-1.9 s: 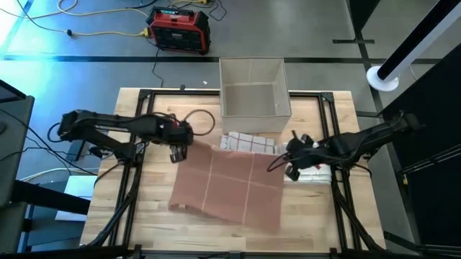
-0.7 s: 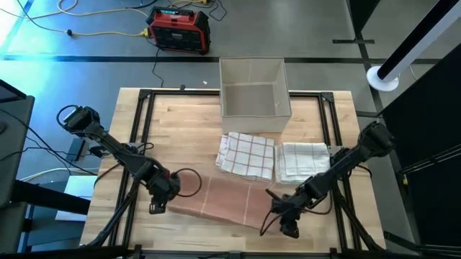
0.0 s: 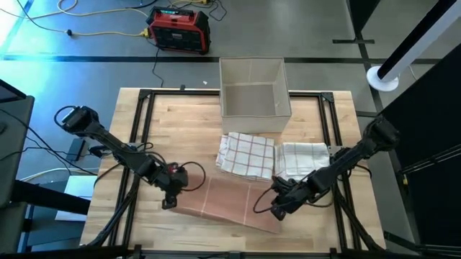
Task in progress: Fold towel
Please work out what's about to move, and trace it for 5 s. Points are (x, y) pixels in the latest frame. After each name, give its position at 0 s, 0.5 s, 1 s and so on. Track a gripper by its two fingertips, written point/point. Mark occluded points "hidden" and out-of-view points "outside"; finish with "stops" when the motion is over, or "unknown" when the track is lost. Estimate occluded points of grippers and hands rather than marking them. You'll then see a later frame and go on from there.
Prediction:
robot's left gripper: (180, 192)/(180, 193) (178, 205)/(178, 206) (179, 205)/(179, 205) (180, 214)/(180, 214) (179, 199)/(179, 199) (169, 194)/(169, 194) (163, 196)/(163, 201) (161, 195)/(161, 201) (163, 197)/(163, 204) (164, 197)/(164, 203) (171, 194)/(172, 201)
robot's right gripper: (272, 204)/(272, 204) (274, 183)/(274, 183) (264, 188)/(264, 188) (268, 200)/(268, 200) (267, 183)/(267, 183) (281, 185)/(281, 185) (284, 200)/(289, 198) (284, 197)/(292, 195) (280, 191)/(288, 190) (277, 199)/(284, 197) (282, 199)/(283, 199)

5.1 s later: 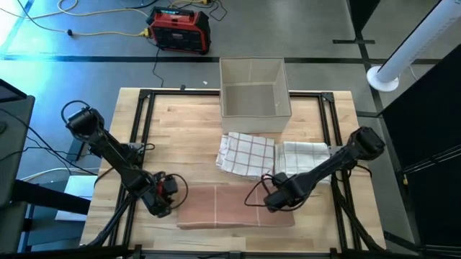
pink striped towel: (236, 206) (228, 203) (220, 200) (214, 198) (215, 197) (215, 197) (214, 197) (212, 196) stops
robot's left gripper: (172, 193)/(173, 200) (182, 185)/(184, 191) (187, 178)/(189, 182) (187, 177)/(188, 182) (173, 172)/(175, 177) (195, 194)/(195, 196) (193, 197)/(193, 197) (194, 183)/(194, 183) (192, 180)/(192, 180) (181, 179)/(181, 179) (205, 195)/(205, 195)
robot's right gripper: (283, 199)/(284, 199) (243, 200)/(243, 200) (201, 187)/(202, 187) (203, 188)/(207, 187) (214, 182)/(220, 177) (229, 199)/(229, 199) (240, 201)/(240, 201) (229, 191)/(229, 191) (238, 181)/(238, 181) (231, 190)/(231, 189) (238, 186)/(239, 186)

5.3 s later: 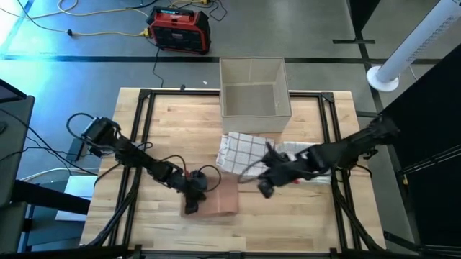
pink striped towel: (210, 194) (198, 174) (188, 158) (187, 155) (186, 156) (184, 161) (181, 166) stops
white checked towel: (246, 155) (246, 155) (246, 155) (246, 155) (246, 155) (246, 155) (246, 155) (245, 161) (245, 166) (245, 172) (245, 172)
robot's left gripper: (201, 200)/(201, 200) (175, 179)/(175, 179) (185, 157)/(185, 157) (184, 154)/(184, 154) (188, 152)/(188, 152) (185, 166)/(185, 166) (186, 156)/(186, 156) (184, 169)/(184, 169) (183, 170)/(183, 170) (196, 170)/(196, 170) (183, 149)/(183, 149)
robot's right gripper: (259, 177)/(259, 177) (274, 181)/(274, 181) (272, 179)/(272, 179) (271, 178)/(271, 178) (270, 173)/(270, 173) (272, 172)/(272, 172) (265, 163)/(265, 163) (250, 158)/(250, 158) (246, 172)/(246, 172) (249, 178)/(249, 178) (265, 165)/(265, 165)

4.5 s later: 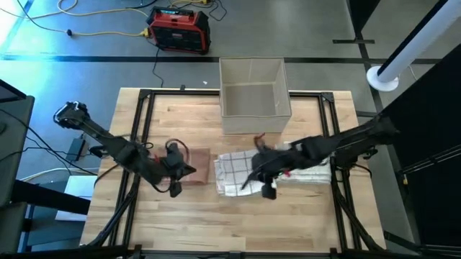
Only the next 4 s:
robot's left gripper: (196, 170)/(196, 170) (183, 149)/(183, 149) (173, 132)/(173, 132) (179, 140)/(179, 140) (182, 147)/(182, 147) (176, 154)/(176, 154) (182, 154)/(182, 154) stops
robot's right gripper: (249, 178)/(249, 178) (265, 165)/(265, 165) (292, 151)/(292, 151) (295, 157)/(295, 157) (290, 160)/(290, 160) stops

